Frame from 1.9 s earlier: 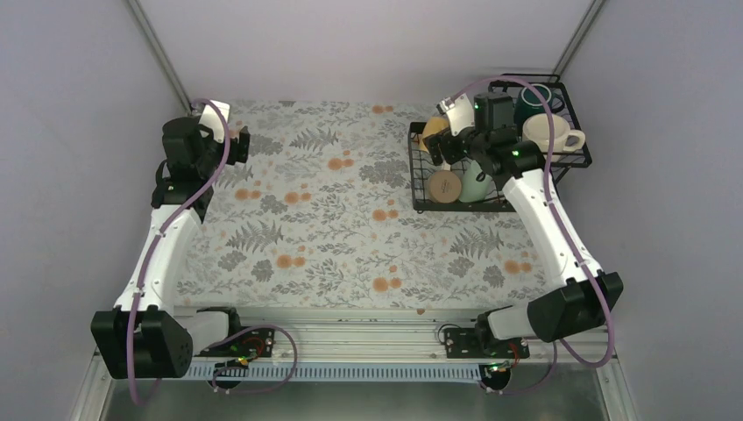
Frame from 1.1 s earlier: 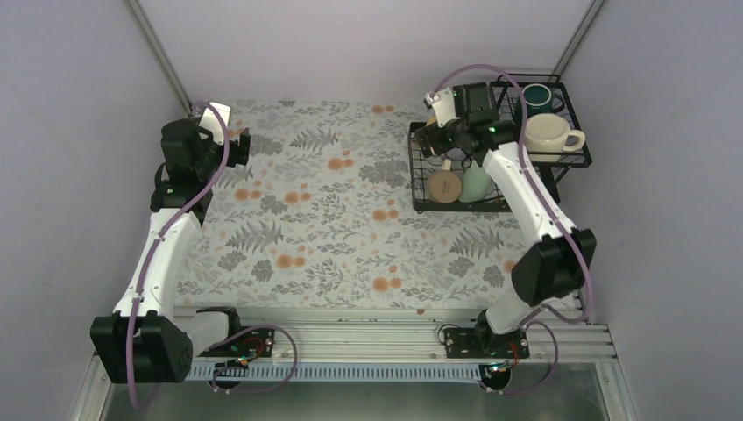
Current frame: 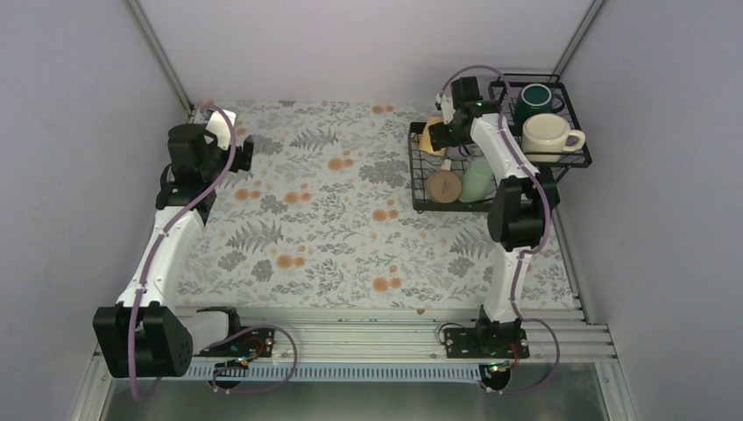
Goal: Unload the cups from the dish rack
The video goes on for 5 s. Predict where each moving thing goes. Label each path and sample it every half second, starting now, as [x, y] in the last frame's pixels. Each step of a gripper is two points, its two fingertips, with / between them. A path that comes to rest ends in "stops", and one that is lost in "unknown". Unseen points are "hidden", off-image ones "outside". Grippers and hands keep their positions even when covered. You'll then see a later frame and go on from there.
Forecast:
yellow mug: [433, 136] [433, 136] [430, 130] [425, 105] [396, 101] [382, 107] [377, 113] [379, 124] [380, 126] [377, 127] [343, 99]
robot's left gripper: [209, 125]/[250, 138] [211, 130]/[252, 142] [216, 135]/[256, 148] [274, 139]/[306, 163] [321, 135]/[350, 157] [345, 136]/[369, 151] [358, 128]/[379, 143] [362, 120]/[377, 129] [370, 121]/[371, 122] [367, 121]/[369, 122] [334, 103]/[335, 104]
robot's right gripper: [432, 143]/[456, 139] [430, 141]/[448, 138] [440, 139]/[443, 139] [438, 118]/[442, 118] [405, 106]/[407, 106] [398, 112]/[400, 112] [394, 120]/[396, 120] [394, 132]/[396, 131] [395, 138]/[396, 139] [390, 135]/[399, 134] [409, 124]/[432, 114]

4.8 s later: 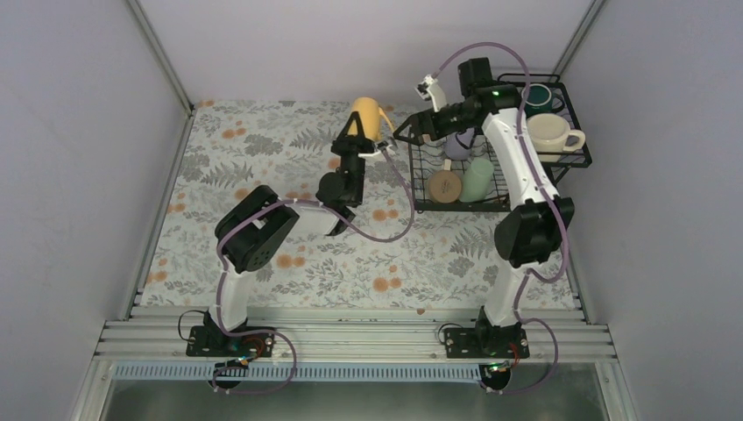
yellow mug: [368, 119] [293, 59] [236, 68] [233, 134] [236, 156] stops
robot's left gripper: [356, 113]/[357, 114] [273, 63]/[275, 63] [186, 14]/[189, 17] [221, 135]/[223, 137] [226, 156]/[228, 157] [222, 148]/[231, 158] [205, 97]/[230, 124] [243, 74]/[280, 100] [230, 73]/[272, 88] [232, 87]/[273, 101] [230, 93]/[271, 107]
robot's right gripper: [394, 136]/[413, 128] [425, 100]/[453, 86] [424, 117]/[452, 105] [425, 134]/[452, 122] [426, 142]/[454, 128] [426, 143]/[453, 130] [434, 165]/[463, 149] [439, 171]/[458, 163] [436, 153]/[452, 149] [438, 161]/[454, 158] [441, 164]/[448, 162]

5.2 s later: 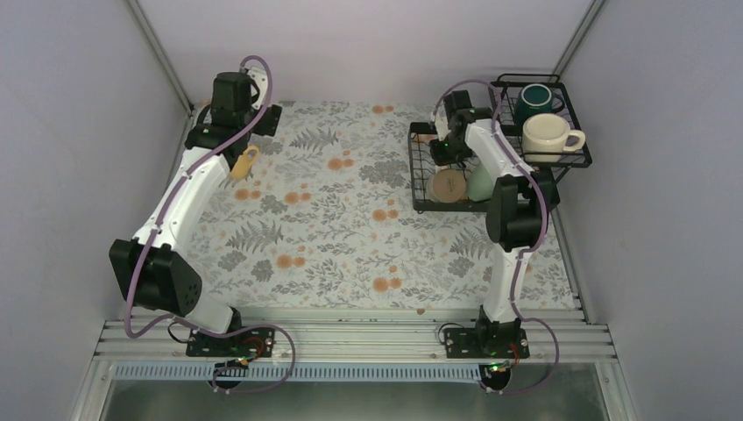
beige mug with brown base: [447, 184] [437, 162] [412, 139] [408, 127] [403, 126] [398, 126] [374, 126] hidden hidden hidden [284, 162]
robot's left gripper: [231, 94]/[271, 108] [266, 97]/[302, 113] [343, 115]/[357, 135] [380, 123]/[386, 144] [394, 133]/[395, 143] [394, 139]/[394, 140] [379, 139]/[380, 141] [311, 139]/[312, 141] [278, 163]/[278, 165] [282, 161]/[283, 163] [283, 171]/[283, 173]
robot's right gripper: [438, 162]/[442, 161] [429, 135]/[433, 134] [410, 107]/[413, 106] [405, 96]/[408, 94] [402, 93]/[404, 92] [397, 93]/[399, 91] [402, 99]/[416, 90] [421, 121]/[444, 109] [424, 139]/[448, 125] [422, 153]/[447, 138] [420, 154]/[444, 138]

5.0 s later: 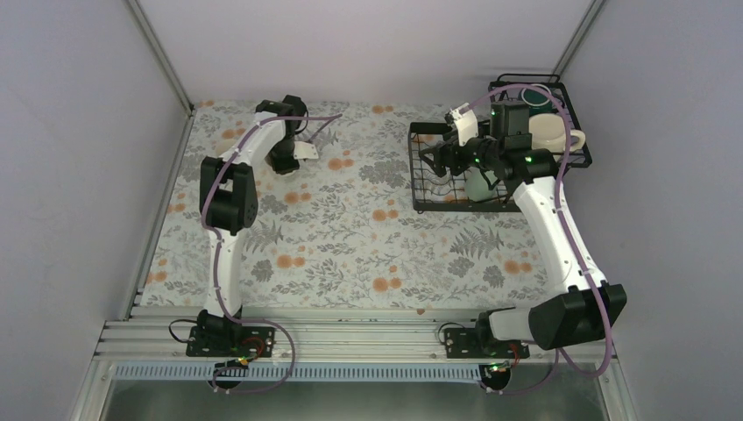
lavender tumbler: [460, 140] [460, 140] [460, 140] hidden [460, 140] [460, 140] [460, 141] [457, 142] [453, 142] [448, 142] [426, 102]
robot's left gripper: [283, 171]/[283, 173] [281, 174]/[281, 176] [284, 163]/[286, 169] [280, 143]/[286, 161] [282, 98]/[301, 127] [277, 97]/[303, 124] [278, 99]/[305, 125] [280, 109]/[306, 135] [277, 113]/[303, 139] [284, 112]/[313, 137] [304, 86]/[328, 107]
robot's right gripper: [420, 154]/[444, 138] [420, 154]/[444, 138] [421, 154]/[446, 138] [432, 148]/[463, 133] [438, 138]/[468, 128] [445, 140]/[475, 130] [450, 132]/[481, 124] [444, 137]/[473, 130] [442, 138]/[466, 133] [440, 137]/[461, 132] [428, 101]/[449, 96]

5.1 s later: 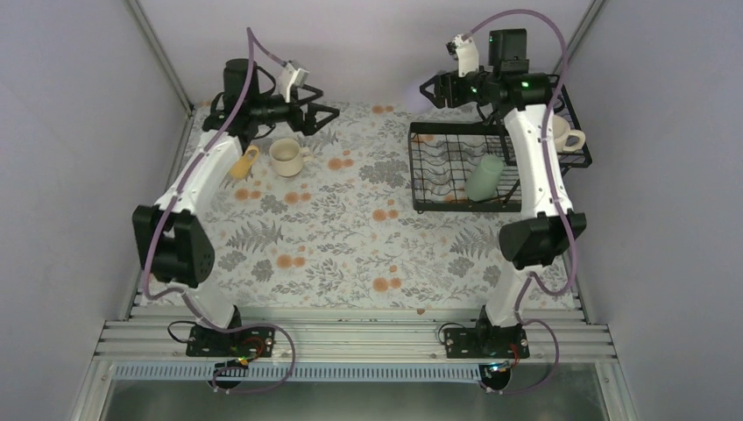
lavender tumbler: [423, 97] [400, 103] [398, 110] [399, 108] [399, 106] [395, 102] [385, 98] [380, 95] [354, 96] hidden hidden
robot's left gripper: [323, 94]/[339, 113] [374, 103]/[373, 124] [373, 102]/[372, 121] [366, 101]/[366, 120] [382, 112]/[381, 128] [381, 106]/[379, 119] [375, 105]/[374, 110] [377, 108]/[377, 109] [351, 102]/[352, 103] [333, 147]/[333, 148] [341, 170]/[341, 171]
robot's right gripper: [423, 90]/[444, 83] [401, 102]/[417, 95] [398, 108]/[415, 102] [401, 104]/[418, 96] [402, 103]/[419, 95] [398, 101]/[413, 93] [390, 104]/[402, 98] [393, 101]/[409, 94] [439, 122]/[472, 114] [438, 158]/[468, 148] [437, 160]/[467, 151]

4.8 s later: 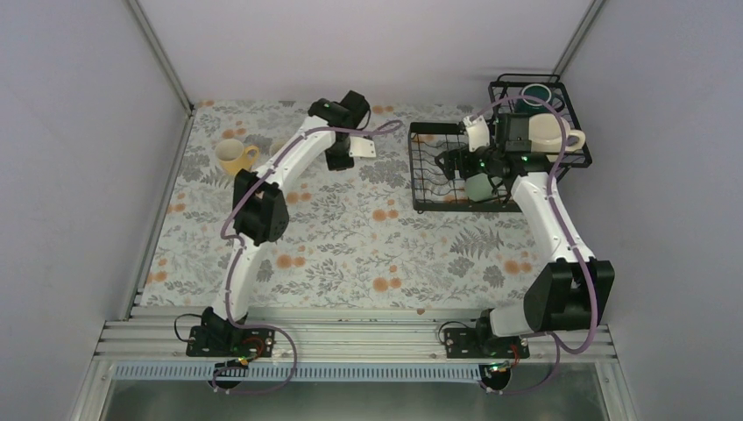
light green tumbler: [478, 180] [478, 180] [478, 180] [479, 180] [483, 181] [484, 181] [484, 181] [468, 181] [453, 181] stops
robot's left gripper: [340, 163]/[340, 164] [340, 168]/[340, 170] [340, 160]/[340, 172] [338, 131]/[341, 157] [318, 97]/[342, 133] [316, 123]/[341, 155] [295, 117]/[322, 147] [296, 117]/[323, 146] [297, 114]/[325, 142] [295, 117]/[324, 144] [295, 121]/[324, 148]
robot's right gripper: [436, 160]/[466, 150] [439, 160]/[468, 150] [439, 160]/[468, 151] [444, 164]/[475, 156] [458, 170]/[492, 163] [458, 174]/[492, 162] [459, 176]/[493, 162] [427, 178]/[457, 163] [434, 153]/[469, 137] [440, 168]/[474, 153] [442, 180]/[473, 168]

